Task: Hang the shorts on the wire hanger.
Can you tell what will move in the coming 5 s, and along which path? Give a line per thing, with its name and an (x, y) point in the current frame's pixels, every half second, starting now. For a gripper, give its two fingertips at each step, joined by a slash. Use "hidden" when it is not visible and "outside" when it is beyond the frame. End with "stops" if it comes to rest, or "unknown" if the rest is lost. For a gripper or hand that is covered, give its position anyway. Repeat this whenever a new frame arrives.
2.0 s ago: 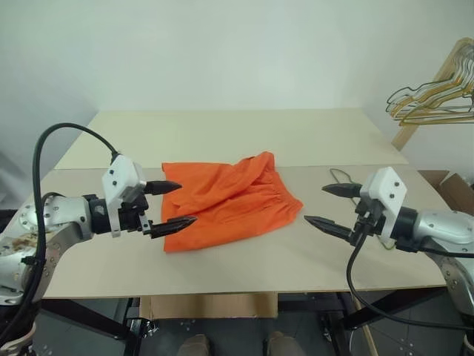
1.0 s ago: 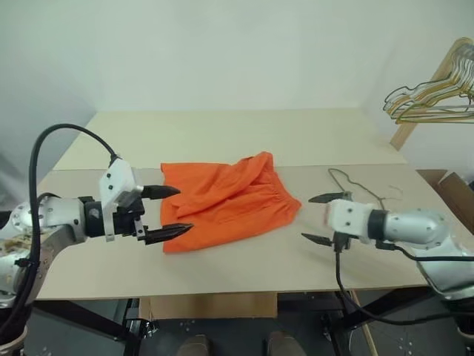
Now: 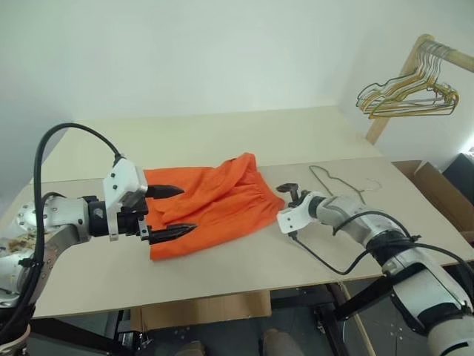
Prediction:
orange shorts: (209, 208) (207, 208) (207, 208) (208, 208) (208, 213) (207, 221) (207, 207) (218, 166) (230, 174) (209, 214) (211, 233)
green wire hanger: (344, 194) (342, 194) (345, 194) (347, 196) (348, 198) (347, 198) (344, 196) (336, 190) (319, 183) (323, 189) (322, 191)
left gripper: (184, 191)/(198, 225) (184, 192)/(197, 226) (173, 208)/(184, 242) (158, 229)/(164, 258) (154, 232)/(157, 249) (144, 233)/(145, 242) (145, 196)/(145, 199) (157, 153)/(157, 156) (176, 206)/(176, 209) (150, 280)/(150, 284) (162, 309)/(162, 312)
right gripper: (276, 188)/(281, 215) (269, 190)/(275, 213) (268, 208)/(269, 212) (271, 213)/(272, 216) (272, 218)/(273, 221) (273, 227)/(275, 231) (270, 199)/(270, 203) (280, 166)/(280, 170) (287, 169)/(287, 173) (277, 209)/(278, 213) (293, 237)/(293, 240)

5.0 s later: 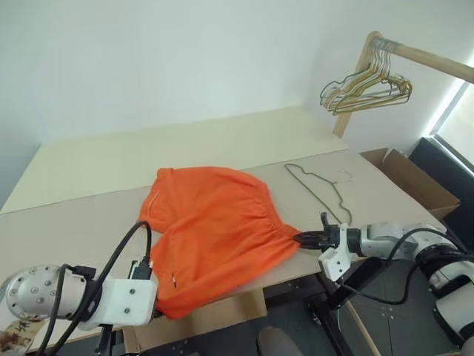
orange shorts: (211, 233) (218, 235) (224, 238) (230, 240) (229, 240) (228, 240) (228, 240) (221, 243) (215, 244) (210, 245) (209, 246)
green wire hanger: (322, 191) (331, 192) (340, 193) (347, 194) (343, 195) (339, 196) (333, 149) (298, 121) (256, 109) (247, 125) (245, 130)
left gripper: (162, 309)/(162, 312) (177, 265)/(180, 274) (192, 221)/(198, 236) (204, 186)/(211, 205) (203, 187)/(210, 207) (202, 188)/(208, 208) (201, 156)/(210, 175) (196, 132)/(207, 148) (186, 121)/(198, 148) (207, 137)/(209, 166) (205, 143)/(208, 169)
right gripper: (293, 237)/(293, 240) (319, 230)/(320, 234) (345, 223)/(347, 228) (367, 220)/(368, 225) (371, 221)/(372, 225) (376, 222)/(376, 225) (367, 173)/(367, 176) (361, 122)/(362, 126) (343, 108)/(343, 111) (334, 112)/(334, 116) (329, 117)/(329, 120)

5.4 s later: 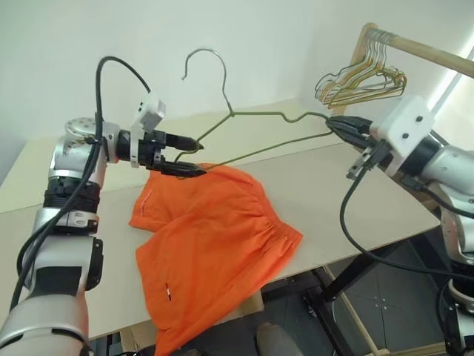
orange shorts: (208, 247) (207, 247) (207, 247) (207, 247) (208, 247) (209, 245) (207, 245) (211, 244) (221, 243) (217, 243) (216, 243)
green wire hanger: (243, 133) (241, 135) (241, 133) (233, 142) (235, 172) (235, 176) (233, 176) (267, 184) (343, 218) (335, 224) (328, 222)
left gripper: (204, 148)/(207, 172) (203, 158)/(207, 183) (202, 174)/(204, 178) (190, 180)/(191, 183) (189, 200)/(190, 203) (190, 203)/(190, 207) (189, 203)/(189, 206) (184, 162)/(190, 190) (205, 181)/(207, 217) (204, 185)/(205, 221) (203, 186)/(203, 222)
right gripper: (326, 120)/(326, 123) (324, 121)/(324, 124) (323, 120)/(323, 124) (325, 134)/(306, 170) (299, 163)/(292, 196) (281, 179)/(278, 200) (278, 191)/(276, 195) (303, 220)/(301, 223) (356, 269)/(356, 272) (350, 273)/(350, 276) (340, 270)/(341, 273)

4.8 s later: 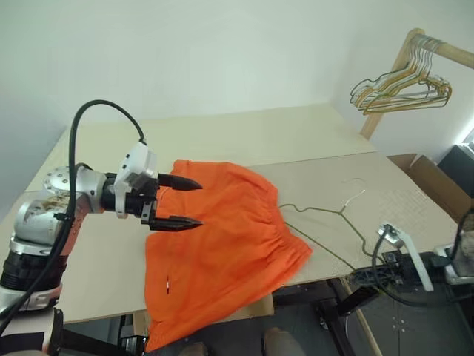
orange shorts: (216, 243) (214, 246) (211, 251) (213, 250) (213, 250) (214, 249) (210, 240) (203, 241) (195, 245) (191, 247) (190, 247)
green wire hanger: (330, 227) (321, 225) (310, 228) (295, 220) (291, 214) (299, 210) (275, 177) (251, 170) (235, 171) stops
left gripper: (203, 188)/(204, 223) (201, 186)/(202, 221) (199, 186)/(200, 221) (199, 187)/(200, 224) (199, 187)/(200, 222) (201, 183)/(202, 218) (201, 173)/(201, 208) (200, 160)/(194, 195) (198, 159)/(193, 186) (198, 171)/(198, 182) (197, 176)/(197, 179)
right gripper: (347, 276)/(347, 279) (335, 272)/(336, 275) (327, 274)/(328, 277) (307, 260)/(307, 263) (299, 254)/(300, 257) (304, 250)/(305, 253) (283, 222)/(284, 224) (273, 210)/(273, 212) (270, 205)/(269, 208) (275, 201)/(273, 208) (293, 203)/(285, 219)

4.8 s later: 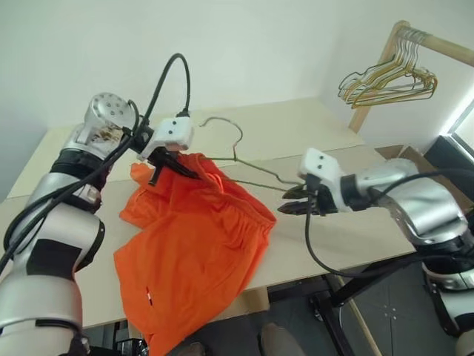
orange shorts: (191, 246) (189, 247) (189, 248) (198, 249) (214, 250) (223, 251) (221, 251) (220, 252) (221, 251) (221, 251) (246, 242)
green wire hanger: (234, 169) (230, 166) (231, 164) (227, 171) (223, 184) (219, 192) (217, 194) (214, 197) (216, 198) (217, 195) (259, 186)
left gripper: (199, 175)/(199, 178) (194, 178)/(194, 181) (196, 178)/(196, 181) (193, 185)/(193, 188) (190, 197)/(190, 200) (186, 205)/(186, 208) (184, 206)/(184, 209) (182, 206)/(181, 209) (185, 207)/(184, 209) (186, 204)/(186, 207) (195, 188)/(195, 197)
right gripper: (282, 197)/(277, 210) (308, 213)/(296, 232) (264, 229)/(256, 238) (262, 232)/(260, 235) (284, 226)/(284, 229) (297, 219)/(297, 223) (295, 201)/(292, 212) (294, 183)/(287, 202) (279, 185)/(271, 208) (261, 203)/(258, 215) (284, 210)/(283, 215)

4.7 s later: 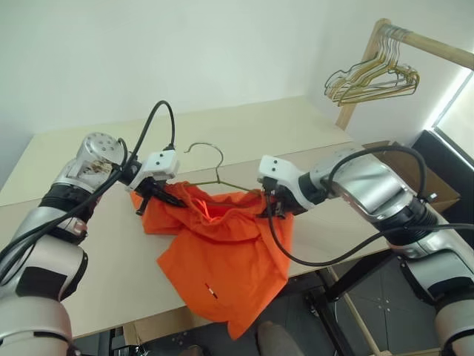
orange shorts: (221, 251) (262, 236) (302, 222) (350, 206) (412, 196) (424, 215) (426, 225) (428, 232) (429, 233) (432, 241) (446, 286)
green wire hanger: (218, 194) (287, 181) (356, 168) (411, 157) hidden hidden hidden hidden hidden hidden hidden
left gripper: (187, 204)/(186, 207) (200, 177)/(202, 191) (214, 151)/(218, 174) (226, 129)/(231, 160) (228, 128)/(232, 159) (229, 129)/(233, 161) (230, 131)/(233, 162) (229, 131)/(233, 162) (224, 128)/(231, 158) (209, 129)/(222, 159) (179, 165)/(196, 197)
right gripper: (257, 211)/(256, 216) (303, 210)/(302, 214) (349, 209)/(349, 213) (399, 204)/(399, 208) (453, 188)/(453, 192) outside outside outside outside (400, 104)/(392, 134) (294, 156)/(279, 188)

